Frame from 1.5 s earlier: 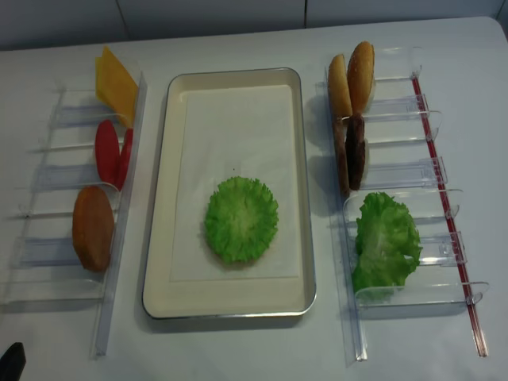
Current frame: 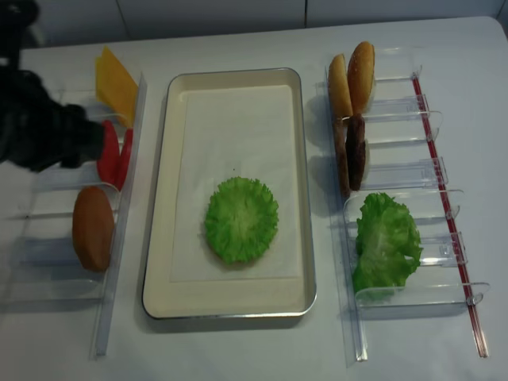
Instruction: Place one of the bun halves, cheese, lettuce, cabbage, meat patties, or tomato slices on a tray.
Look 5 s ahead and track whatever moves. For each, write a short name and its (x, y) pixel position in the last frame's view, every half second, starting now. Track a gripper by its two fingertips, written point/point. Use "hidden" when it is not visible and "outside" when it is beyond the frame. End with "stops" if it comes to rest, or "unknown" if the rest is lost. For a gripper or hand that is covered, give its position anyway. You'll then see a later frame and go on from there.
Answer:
red tomato slice: (124, 159) (124, 159) (121, 158) (117, 153) (128, 136) (167, 140) (221, 182) (237, 198) (241, 207) (240, 212) (240, 213)
black robot gripper: (99, 157)/(73, 165) (138, 158)/(112, 155) (135, 162)/(116, 158) (122, 155)/(115, 152) (125, 134)/(119, 133) (163, 139)/(158, 141) (215, 179)/(211, 184) (232, 194)/(228, 200) (236, 202)/(232, 207) (236, 206)/(232, 212) (235, 207)/(231, 213)

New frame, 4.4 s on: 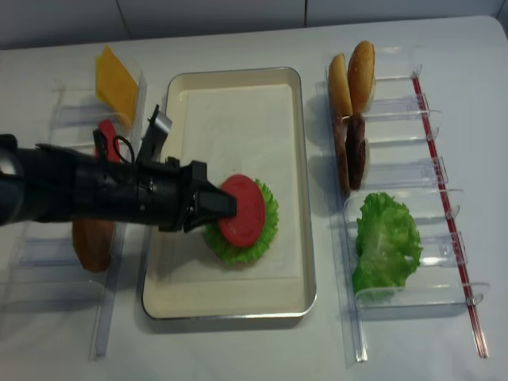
black robot gripper: (236, 206)/(232, 211) (235, 207)/(231, 212) (236, 205)/(228, 214) (238, 204)/(220, 220) (240, 199)/(218, 219) (233, 189)/(209, 205) (210, 167)/(183, 178) (188, 146)/(158, 151) (138, 139)/(107, 138) (81, 200)/(47, 210) (32, 310)/(8, 312)

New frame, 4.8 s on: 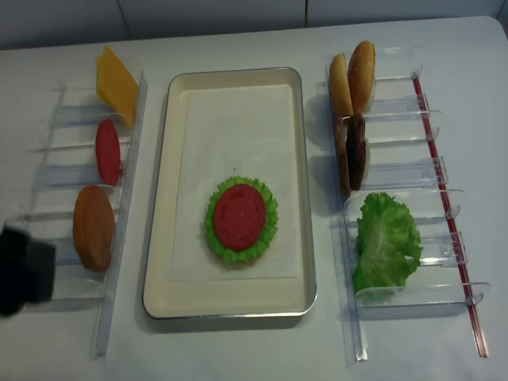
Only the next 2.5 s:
black robot gripper: (49, 290)/(14, 306) (9, 339)/(0, 322) (28, 350)/(4, 330) (47, 361)/(8, 338) (47, 358)/(19, 343) (37, 348)/(33, 346)

